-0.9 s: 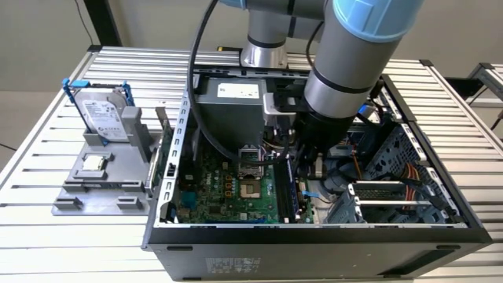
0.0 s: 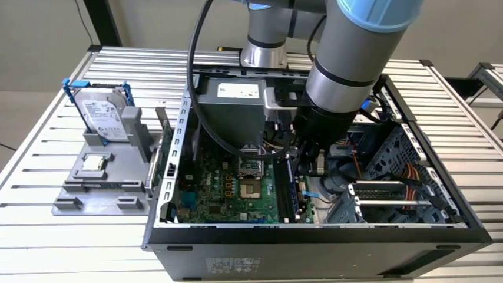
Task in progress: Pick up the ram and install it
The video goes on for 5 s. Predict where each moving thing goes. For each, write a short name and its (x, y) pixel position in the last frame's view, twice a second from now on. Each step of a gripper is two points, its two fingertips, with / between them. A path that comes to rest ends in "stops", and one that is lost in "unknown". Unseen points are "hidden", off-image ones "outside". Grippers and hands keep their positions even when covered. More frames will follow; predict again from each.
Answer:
gripper: (299, 172)/(299, 172) (300, 171)/(300, 171) (301, 169)/(301, 169) (301, 167)/(301, 167) (302, 164)/(302, 164) (303, 162)/(303, 162) (304, 161)/(304, 161) (305, 158)/(305, 158) (305, 156)/(305, 156) stops

